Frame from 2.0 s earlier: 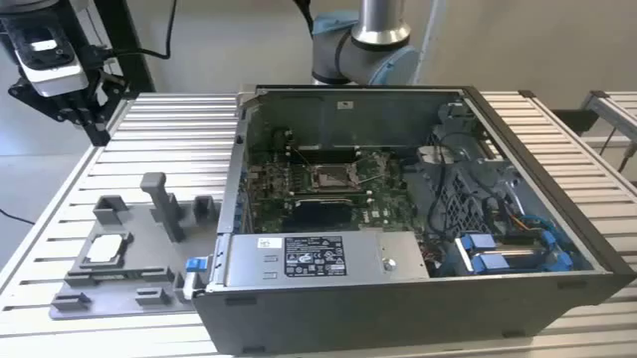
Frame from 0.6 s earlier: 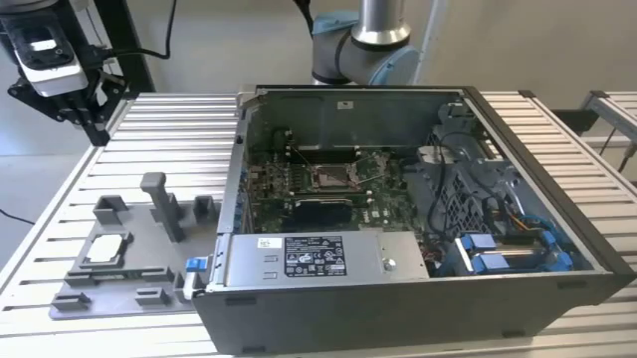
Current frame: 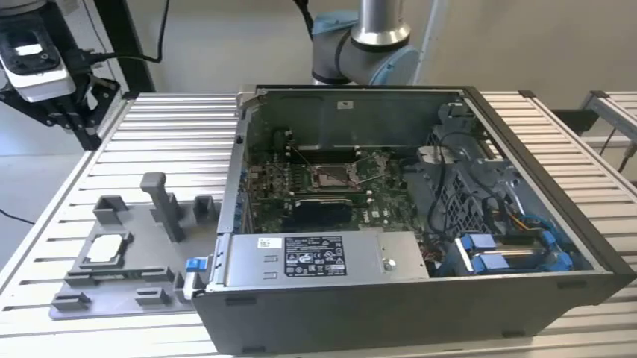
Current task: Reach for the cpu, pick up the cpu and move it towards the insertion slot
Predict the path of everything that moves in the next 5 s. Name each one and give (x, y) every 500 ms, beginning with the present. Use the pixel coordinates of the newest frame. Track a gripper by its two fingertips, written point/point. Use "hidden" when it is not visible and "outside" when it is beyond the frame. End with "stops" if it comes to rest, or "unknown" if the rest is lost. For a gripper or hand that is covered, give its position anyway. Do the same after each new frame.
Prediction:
gripper: (93, 141)/(93, 141) (84, 146)/(84, 146) (74, 151)/(74, 151) (69, 156)/(69, 156) (68, 158)/(68, 158) (68, 158)/(68, 158) (99, 151)/(26, 151) stops

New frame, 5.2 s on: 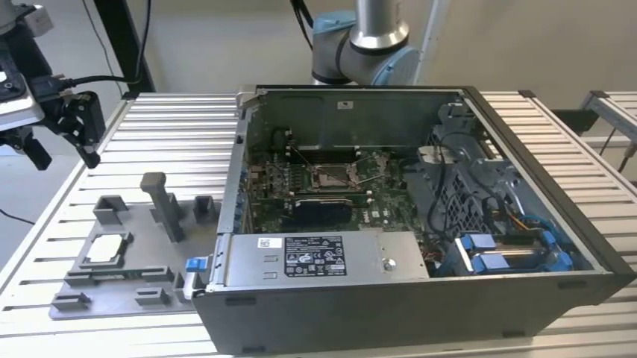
gripper: (101, 155)/(28, 155) (102, 157)/(30, 157) (103, 160)/(31, 160) (105, 163)/(34, 163) (105, 165)/(34, 165) (106, 169)/(36, 169) (106, 173)/(38, 174) (108, 178)/(40, 179) (110, 183)/(43, 183) (112, 187)/(46, 188) (114, 192)/(49, 193)

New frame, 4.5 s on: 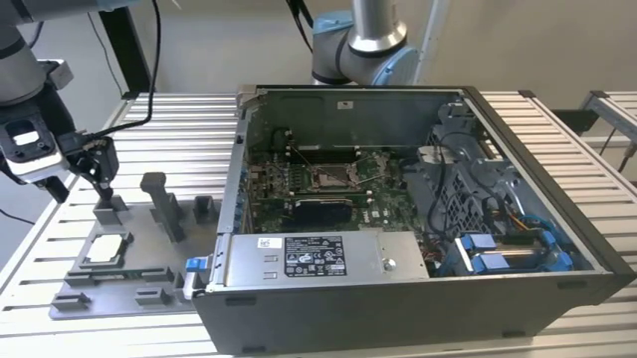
gripper: (112, 187)/(46, 188) (114, 192)/(49, 193) (116, 197)/(52, 198) (117, 203)/(53, 204) (118, 209)/(55, 211) (119, 215)/(57, 217) (121, 219)/(59, 221) (122, 223)/(61, 225) (123, 227)/(63, 229) (124, 231)/(65, 233) (126, 235)/(66, 237)

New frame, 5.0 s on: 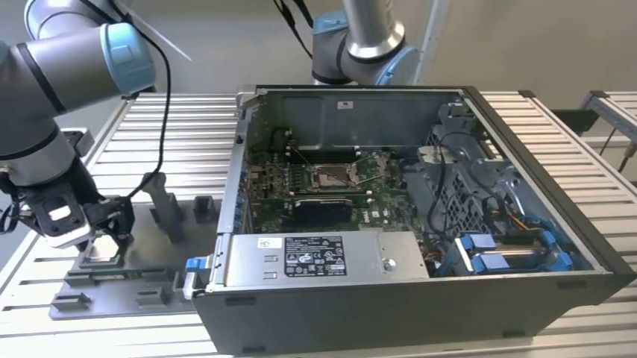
square silver CPU: (105, 248) (105, 248) (105, 248) (105, 248) (105, 248) (105, 248) (102, 245) (97, 238) (92, 231) (85, 223) (77, 213)
gripper: (126, 235)/(66, 237) (126, 237)/(67, 240) (126, 238)/(68, 240) (127, 238)/(68, 240) (122, 239)/(74, 241) (101, 244)/(101, 244) (101, 244)/(101, 244) (98, 239)/(98, 239) (92, 231)/(92, 231) (86, 222)/(86, 222) (80, 213)/(80, 213)

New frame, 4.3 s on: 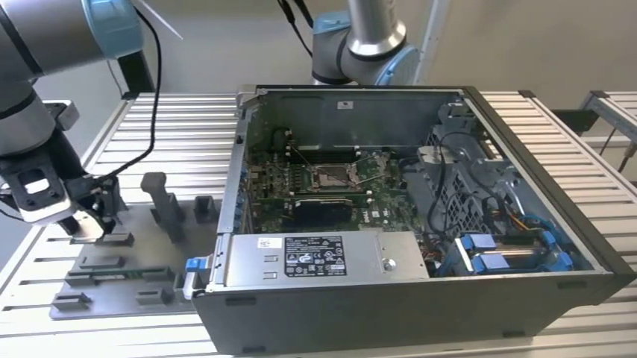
square silver CPU: (89, 227) (81, 217) (72, 207) (64, 198) (56, 188) (47, 176) (37, 163) (27, 152) (24, 148) (24, 148) (30, 148)
gripper: (89, 225)/(89, 225) (82, 216)/(82, 216) (76, 207)/(76, 207) (69, 196)/(69, 196) (62, 186)/(62, 186) (53, 174)/(53, 174) (45, 162)/(45, 162) (37, 150)/(37, 150) stops

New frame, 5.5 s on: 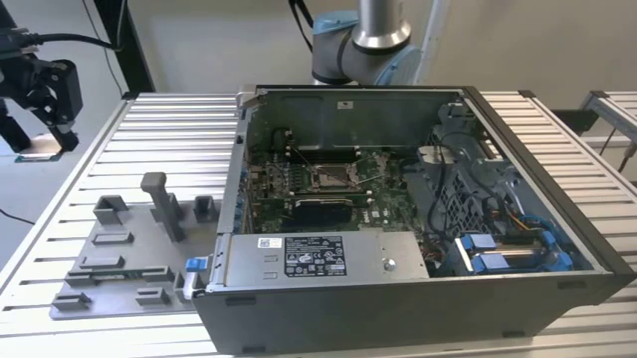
square silver CPU: (41, 147) (51, 147) (61, 147) (71, 146) (82, 146) (93, 146) (105, 145) (122, 145) (138, 144) (155, 144) (175, 143)
gripper: (50, 146)/(50, 146) (59, 146)/(59, 146) (69, 146)/(69, 146) (80, 146)/(80, 146) (91, 146)/(91, 146) (103, 146)/(103, 146) (117, 146)/(117, 146) (129, 146)/(129, 146) (144, 146)/(144, 146) (162, 147)/(162, 147) (181, 147)/(181, 147)

